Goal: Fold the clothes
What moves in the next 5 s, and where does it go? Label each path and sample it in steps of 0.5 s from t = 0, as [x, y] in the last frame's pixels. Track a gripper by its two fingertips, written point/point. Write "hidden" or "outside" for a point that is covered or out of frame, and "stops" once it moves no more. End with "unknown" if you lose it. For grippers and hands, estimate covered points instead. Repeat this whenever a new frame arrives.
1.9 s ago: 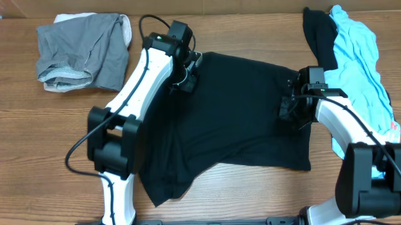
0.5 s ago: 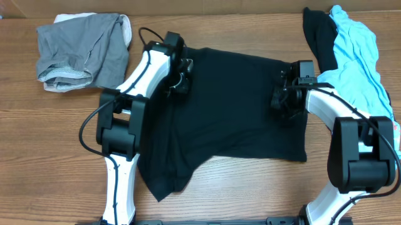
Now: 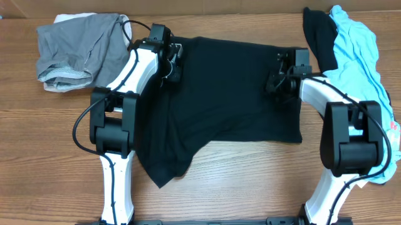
robot's left gripper: [176, 79]/[176, 79] [160, 76]/[179, 77] [147, 51]/[178, 52] [146, 39]/[183, 43] [131, 60]/[168, 59] [122, 65]/[157, 60] [123, 63]/[157, 58] [123, 62]/[158, 57] stops
robot's right gripper: [268, 86]/[268, 86] [265, 72]/[288, 78] [261, 77]/[285, 88] [286, 84]/[322, 98] [279, 107]/[308, 123] [284, 106]/[306, 121] [280, 105]/[296, 116] [278, 107]/[292, 116] [284, 114]/[287, 116] [291, 122]/[293, 123] [291, 126]/[294, 128]

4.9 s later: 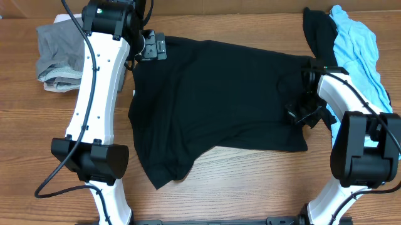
black t-shirt: [213, 104] [213, 104] [213, 104] [213, 104] [213, 104] [213, 104] [213, 104] [213, 104] [214, 103] [218, 111] [220, 115]
robot's left gripper: [123, 59]/[158, 55] [123, 58]/[158, 54] [123, 58]/[158, 54] [123, 58]/[158, 54] [123, 57]/[158, 54] [124, 57]/[158, 53] [124, 56]/[158, 53] [124, 56]/[158, 53] [119, 60]/[153, 57] [115, 68]/[151, 65] [116, 66]/[151, 63]
robot's right gripper: [291, 126]/[294, 127] [289, 127]/[292, 129] [290, 128]/[290, 128] [289, 128]/[293, 131] [286, 120]/[294, 125] [284, 121]/[293, 126] [289, 125]/[289, 125] [292, 131]/[292, 131] [302, 140]/[303, 140] [297, 185]/[297, 185] [293, 181]/[303, 190]

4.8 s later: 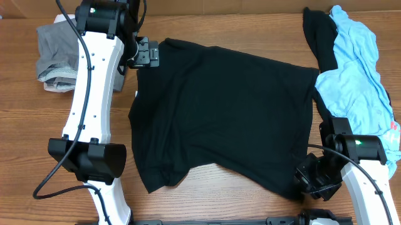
black t-shirt: [220, 115] [220, 115] [220, 115] [220, 115] [220, 114] [220, 110] [218, 101] stops
robot's left gripper: [116, 67]/[151, 64] [125, 50]/[159, 50] [152, 62]/[179, 66] [158, 72]/[183, 75] [158, 73]/[183, 77] [143, 72]/[169, 71] [138, 71]/[164, 70] [117, 42]/[147, 40] [99, 14]/[139, 12] [116, 80]/[155, 76] [144, 135]/[169, 122]
robot's right gripper: [294, 186]/[302, 194] [287, 128]/[311, 145] [277, 105]/[302, 117] [281, 106]/[304, 114] [279, 109]/[301, 116] [281, 83]/[302, 89] [275, 66]/[299, 72] [284, 45]/[313, 53] [317, 18]/[356, 30] [312, 102]/[348, 117] [298, 128]/[329, 148]

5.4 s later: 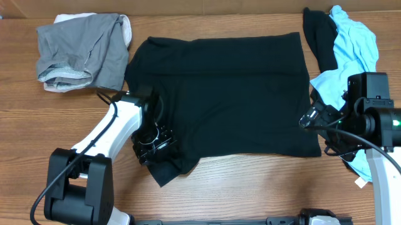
robot's left gripper: [155, 163]/[177, 150] [159, 162]/[177, 152] [166, 165]/[178, 159] [171, 169]/[171, 169] [162, 136]/[162, 136] [162, 133]/[162, 132] [162, 132]/[162, 132] [160, 134]/[160, 134] [154, 143]/[154, 143] [151, 129]/[151, 129] [154, 103]/[155, 103]
robot's right gripper: [298, 126]/[329, 145] [298, 126]/[329, 145] [299, 127]/[330, 147] [300, 132]/[329, 150] [293, 149]/[314, 165] [289, 155]/[305, 172] [289, 151]/[302, 165] [295, 162]/[295, 162] [294, 172]/[294, 173] [295, 160]/[295, 160] [291, 136]/[291, 136]

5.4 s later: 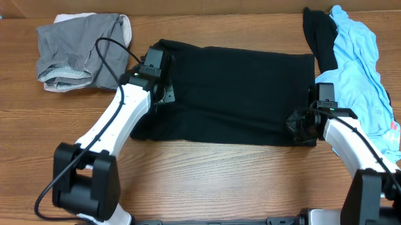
robot's left gripper: [158, 95]/[158, 95] [162, 89]/[162, 89] [149, 84]/[177, 80] [142, 64]/[175, 64] [139, 46]/[175, 46] [133, 14]/[163, 7] [149, 32]/[175, 28] [156, 44]/[175, 44] [163, 40]/[171, 40] [163, 49]/[163, 49] [158, 50]/[158, 50]
robot's right gripper: [290, 128]/[290, 129] [289, 119]/[291, 120] [281, 103]/[303, 117] [280, 98]/[303, 113] [285, 82]/[313, 96] [291, 67]/[321, 79] [287, 71]/[317, 83] stops

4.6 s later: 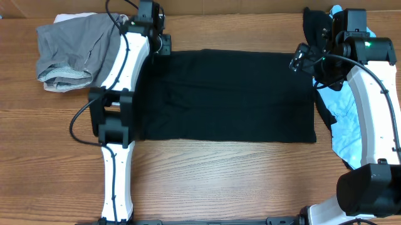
black t-shirt: [223, 96] [225, 99] [226, 102] [227, 103] [228, 103] [228, 103] [227, 100] [225, 96] stops
robot's left gripper: [161, 50]/[161, 50] [159, 60]/[159, 60] [158, 92]/[173, 92] [153, 51]/[170, 51] [182, 67]/[199, 71] [180, 68]/[190, 71] [181, 56]/[181, 57] [180, 23]/[180, 23] [191, 32]/[191, 32] [190, 33]/[190, 33] [185, 34]/[185, 34]
robot's right gripper: [288, 69]/[318, 80] [288, 70]/[318, 81] [285, 73]/[314, 84] [285, 72]/[314, 83] [285, 72]/[314, 83] [285, 72]/[314, 83] [288, 63]/[313, 72] [287, 49]/[312, 58] [279, 52]/[300, 59] [281, 53]/[293, 58] [288, 58]/[288, 58]

